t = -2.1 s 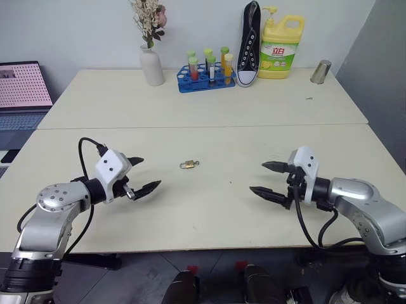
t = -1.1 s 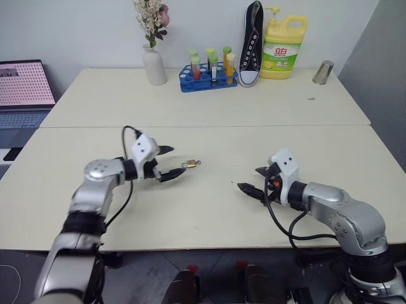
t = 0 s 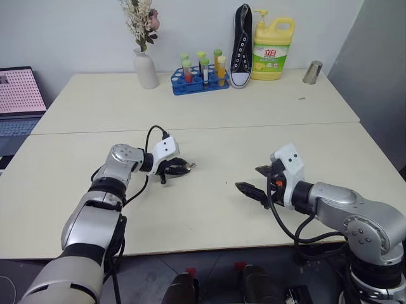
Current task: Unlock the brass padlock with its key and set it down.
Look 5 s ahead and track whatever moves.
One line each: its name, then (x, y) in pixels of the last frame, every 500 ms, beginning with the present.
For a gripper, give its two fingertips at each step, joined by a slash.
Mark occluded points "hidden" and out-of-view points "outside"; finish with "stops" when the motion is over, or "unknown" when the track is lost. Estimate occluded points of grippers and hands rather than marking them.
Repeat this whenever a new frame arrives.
brass padlock: (185, 167) (214, 178) (213, 182) (213, 183) (213, 184) (213, 184) stops
small metal key: (193, 165) (224, 178) (223, 182) (222, 183) (223, 184) (223, 185) (224, 187) (223, 187) (223, 187) (225, 189) hidden
left gripper: (188, 163)/(191, 170) (219, 172)/(219, 182) (218, 175)/(217, 186) (218, 176)/(217, 187) (218, 177)/(217, 188) (219, 178)/(218, 188) stops
right gripper: (255, 168)/(235, 184) (247, 172)/(232, 196) (237, 168)/(224, 189) (230, 174)/(221, 187) (224, 179)/(220, 185) (222, 183)/(220, 185) (222, 187)/(221, 188) (221, 186)/(220, 187) (225, 183)/(222, 187) (238, 174)/(225, 190) (227, 177)/(216, 189)

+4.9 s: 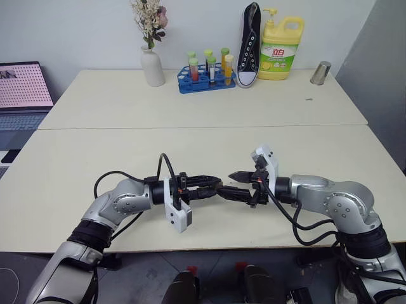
brass padlock: (215, 186) (216, 185) (216, 184) (218, 178) (221, 177) (220, 180) (220, 181) (219, 176) stops
left gripper: (221, 180)/(219, 191) (221, 179)/(219, 190) (218, 178)/(217, 192) (210, 174)/(213, 197) (206, 167)/(207, 169) (213, 174)/(213, 175) (214, 175)/(214, 177) (213, 175)/(213, 177) (215, 176)/(215, 178) (217, 176)/(218, 178) (218, 167)/(218, 169)
right gripper: (228, 176)/(216, 189) (222, 180)/(216, 186) (220, 180)/(217, 185) (225, 178)/(222, 181) (229, 177)/(226, 180) (227, 179)/(225, 183) (227, 179)/(225, 183) (227, 174)/(225, 178) stops

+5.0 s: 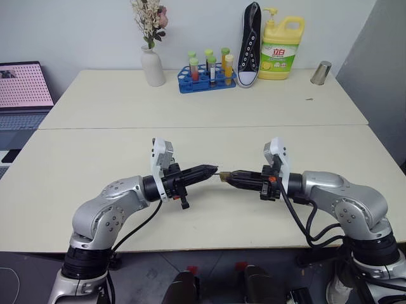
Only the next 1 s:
brass padlock: (221, 175) (224, 178) (223, 185)
left gripper: (218, 167)/(218, 169) (202, 187)/(202, 196) (197, 180)/(201, 209)
right gripper: (228, 175)/(226, 179) (231, 179)/(228, 183) (230, 186)/(226, 189)

